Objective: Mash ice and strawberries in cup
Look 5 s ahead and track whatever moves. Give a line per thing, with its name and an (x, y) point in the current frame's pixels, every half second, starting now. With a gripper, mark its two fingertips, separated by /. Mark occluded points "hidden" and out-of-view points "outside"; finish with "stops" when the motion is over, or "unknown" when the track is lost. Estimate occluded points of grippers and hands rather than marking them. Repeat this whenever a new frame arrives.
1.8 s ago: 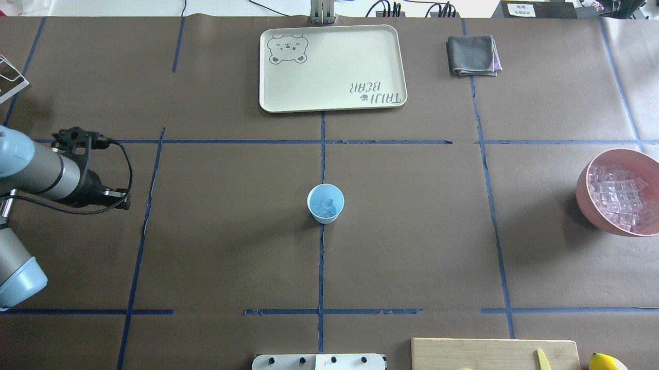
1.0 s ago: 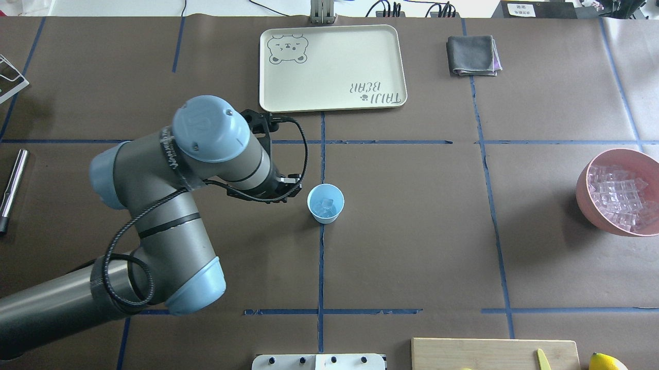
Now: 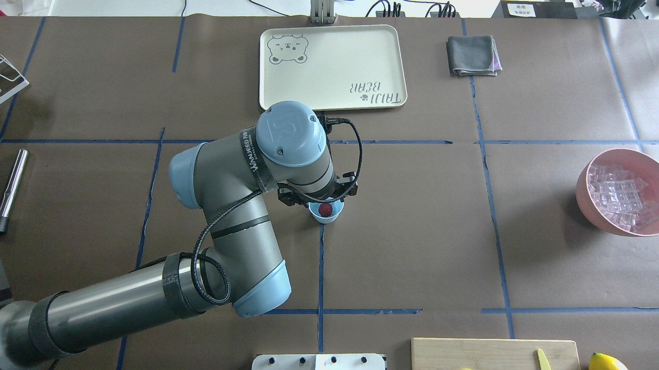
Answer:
robot's left gripper: (311, 203)/(340, 199) (282, 201)/(324, 198) (185, 164)/(226, 171) (72, 131)/(112, 143) outside outside outside/(5, 168) outside/(26, 178) (4, 167)/(38, 171) (13, 167)/(38, 170) (23, 168)/(33, 170)

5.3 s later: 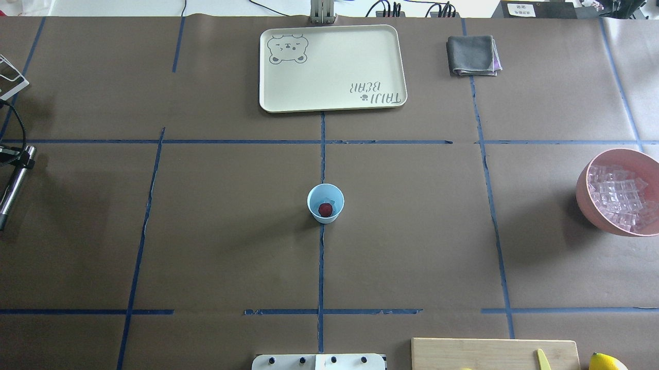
steel muddler with black tip: (14, 188) (48, 148) (105, 119) (164, 109) (232, 130) (303, 163) (316, 159) (329, 155) (334, 162) (334, 178) (334, 169)
robot's left gripper: (26, 164)/(36, 166) (58, 126)/(67, 129) (101, 81)/(110, 86) (174, 80)/(180, 87) (245, 102)/(250, 112) (315, 136)/(320, 148) (350, 128)/(356, 141) (344, 127)/(350, 139) (335, 135)/(341, 146) (340, 155)/(346, 167) (340, 151)/(346, 163)

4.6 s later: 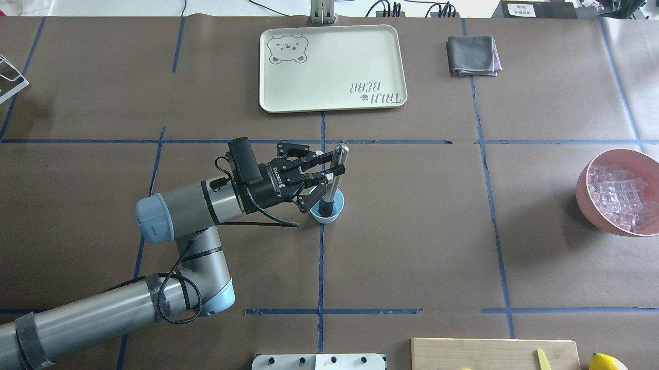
steel muddler with black tip: (334, 180) (334, 168) (324, 132) (291, 114) (222, 114) (141, 119) hidden hidden hidden hidden hidden
robot's left gripper: (340, 155)/(346, 167) (340, 147)/(346, 159) (328, 97)/(335, 109) (298, 81)/(306, 91) (245, 95)/(253, 105) (171, 101)/(178, 112) (74, 95)/(83, 105) outside/(8, 120) outside outside (7, 184)/(20, 185)

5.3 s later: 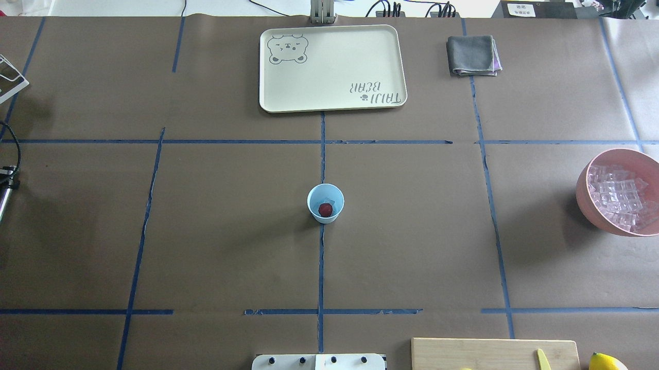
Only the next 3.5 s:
robot's left gripper: (9, 185)/(25, 186) outside/(35, 183) outside outside outside outside outside outside

